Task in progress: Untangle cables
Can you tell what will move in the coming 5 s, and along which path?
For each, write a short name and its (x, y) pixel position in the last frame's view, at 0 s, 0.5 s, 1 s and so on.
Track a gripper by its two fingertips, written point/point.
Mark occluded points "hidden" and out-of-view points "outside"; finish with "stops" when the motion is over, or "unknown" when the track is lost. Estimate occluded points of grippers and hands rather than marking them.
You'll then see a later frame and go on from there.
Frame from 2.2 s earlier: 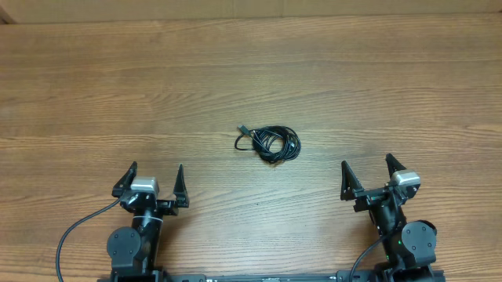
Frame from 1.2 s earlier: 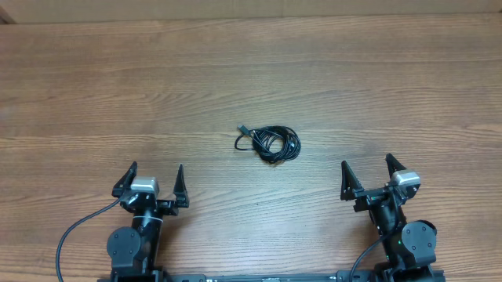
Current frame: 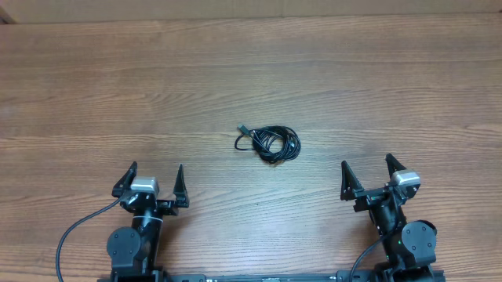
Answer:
robot's left gripper: (138, 164)/(180, 166) (138, 168)/(179, 169) (140, 186)/(181, 185) (153, 167)/(191, 163) (157, 152)/(192, 147) (192, 129)/(227, 134) (255, 116)/(284, 128) (253, 135)/(273, 141) (190, 138)/(216, 134) (202, 158)/(228, 153) (203, 159)/(230, 154)
robot's right gripper: (346, 162)/(386, 156) (346, 162)/(385, 156) (345, 169)/(383, 168) (340, 174)/(380, 174) (324, 155)/(360, 153) (326, 154)/(362, 157) (335, 156)/(372, 163) (334, 145)/(370, 152) (308, 131)/(344, 136) (281, 141)/(308, 144) (287, 146)/(296, 149)

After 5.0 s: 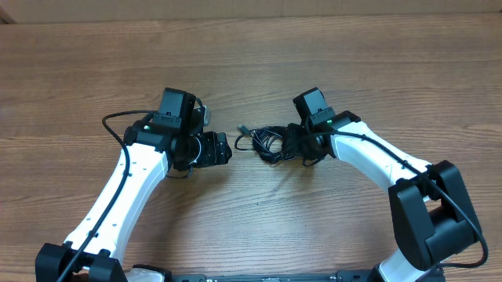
black cable with dark plugs: (271, 144) (274, 146) (276, 148) (274, 149) (267, 149) (270, 152) (272, 152) (270, 152) (261, 156) (257, 164) (255, 162)
long black cable with silver plug: (275, 144) (278, 146) (279, 149) (276, 151) (269, 151) (272, 153) (274, 153) (272, 153) (266, 155) (261, 162) (259, 161)
short black cable with silver plug: (265, 144) (267, 146) (268, 147) (261, 144) (244, 138) (248, 144) (255, 149) (252, 150) (242, 158) (239, 169) (236, 168)
robot's left gripper: (203, 159)/(230, 154) (214, 155)/(242, 152) (234, 164)/(259, 157) (245, 150)/(245, 150) (215, 128)/(215, 128) (232, 144)/(251, 142) (248, 156)/(262, 150) (248, 146)/(248, 146) (233, 151)/(233, 151) (224, 162)/(224, 162) (225, 164)/(225, 164)
robot's right gripper: (287, 146)/(296, 149) (292, 151)/(292, 151) (292, 155)/(293, 155) (292, 155)/(292, 155) (291, 156)/(291, 156) (292, 156)/(292, 156) (292, 156)/(292, 156) (291, 156)/(291, 156) (287, 155)/(296, 157) (274, 158)/(292, 161) (280, 160)/(280, 160)

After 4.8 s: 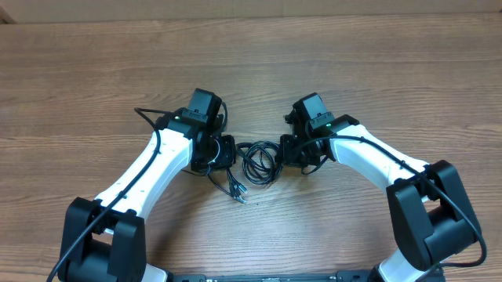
black cable with dark plugs: (256, 164) (253, 157) (258, 155) (263, 155) (263, 155) (267, 156) (268, 156) (271, 157) stops
long black cable with silver plug: (260, 163) (257, 158) (260, 155) (266, 156) (266, 156) (270, 157) (271, 157) (274, 157) stops
robot's left gripper: (229, 164)/(229, 164) (198, 143)/(211, 142) (237, 146)/(251, 147) (273, 161)/(285, 165) (275, 165)/(288, 166) (280, 172)/(284, 171) (260, 163)/(260, 163) (261, 165)/(261, 165) (278, 165)/(283, 166) (280, 167)/(287, 171) (281, 168)/(287, 172)
robot's right gripper: (279, 160)/(281, 160) (280, 160)/(280, 161) (286, 163)/(286, 163) (296, 164)/(296, 164) (297, 165)/(297, 165) (300, 166)/(300, 166) (298, 166)/(298, 166) (301, 153)/(313, 157) (339, 124)/(357, 134) stops

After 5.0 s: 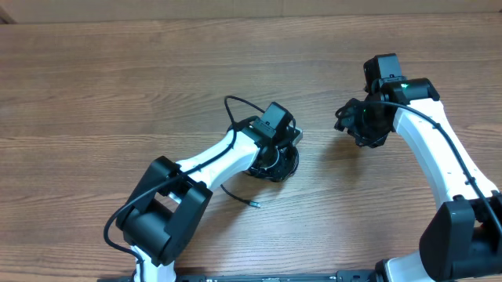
black cable with dark plugs: (274, 157) (275, 159) (276, 159) (271, 156) (268, 145) (267, 140) (272, 141) (287, 136) (274, 142) (275, 145) (280, 147)
long black cable with silver plug: (275, 157) (277, 159) (278, 159) (273, 156) (270, 143) (270, 139) (275, 141) (292, 136) (278, 139) (279, 143) (280, 146)
short black cable with silver plug: (248, 172) (252, 174) (252, 172) (261, 177) (263, 159) (264, 152) (267, 150) (265, 135) (211, 107) (200, 123) (215, 138)
robot's left gripper: (281, 168)/(287, 172) (283, 171)/(288, 174) (282, 171)/(288, 175) (282, 169)/(283, 169) (282, 141)/(282, 141) (277, 134)/(277, 134) (276, 133)/(276, 133) (249, 118)/(249, 118) (181, 93)/(182, 93) (133, 113)/(144, 110) (210, 118)/(226, 119)
robot's right gripper: (338, 128)/(356, 137) (339, 129)/(356, 139) (339, 130)/(356, 140) (339, 130)/(357, 140) (305, 126)/(321, 131) (277, 140)/(291, 138) (287, 140)/(287, 140) (328, 135)/(328, 135) (328, 141)/(328, 141) stops

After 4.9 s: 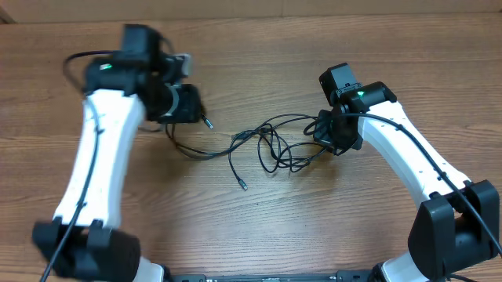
black cable with dark plugs: (280, 147) (280, 147) (280, 147) (280, 147) (276, 146) (265, 143) (261, 150) (267, 147) (273, 145) (248, 132) (216, 117)
long black cable with silver plug: (280, 146) (280, 146) (280, 146) (280, 146) (280, 146) (280, 145) (281, 145) (282, 140) (284, 136) (280, 136) (275, 138)
short black cable with silver plug: (216, 138) (214, 137) (214, 137) (214, 137) (214, 137) (214, 137) (214, 137) (214, 138) (214, 139) (209, 141) (203, 142)
robot's left gripper: (187, 114)/(204, 113) (263, 129)/(276, 127) (277, 141)/(290, 140) (275, 142)/(288, 142) (277, 150)/(278, 150) (171, 109)/(172, 109) (171, 117)/(185, 112) (238, 126)/(253, 124) (282, 127)/(295, 125) (278, 138)/(278, 138) (193, 43)/(194, 43)
robot's right gripper: (330, 141)/(330, 141) (330, 141)/(330, 141) (330, 142)/(330, 142) (330, 142)/(330, 142) (331, 142)/(331, 142) (330, 142)/(330, 142) (324, 139)/(324, 139) (310, 98)/(310, 98) (311, 100)/(311, 100) (328, 108)/(328, 108) (335, 112)/(335, 112)

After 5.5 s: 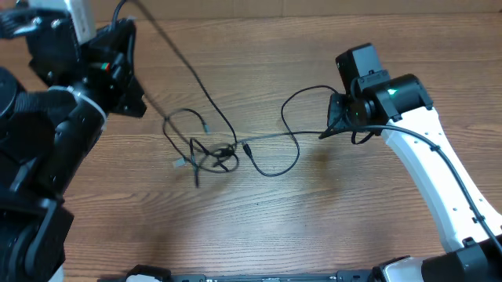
black cable with dark plugs: (184, 102) (170, 96) (143, 104) (134, 99) (77, 141) (47, 139) (53, 141) (65, 146) (77, 151) stops
long black cable with silver plug: (271, 139) (285, 143) (291, 152) stops
short black cable with silver plug: (196, 144) (208, 144) stops
robot's left gripper: (131, 28)/(131, 28) (86, 28)/(86, 28) (91, 30)/(91, 30) (122, 47)/(122, 47) outside outside outside (59, 99)/(62, 95) (217, 108)/(238, 107) (286, 130)/(304, 140) (309, 143)/(324, 157)
robot's right gripper: (346, 120)/(346, 120) (379, 141)/(379, 141) (388, 141)/(388, 141) (386, 141)/(386, 141) (386, 142)/(386, 142) (386, 143)/(386, 143) (386, 144)/(386, 144) (386, 145)/(386, 145) (382, 145)/(382, 145) stops

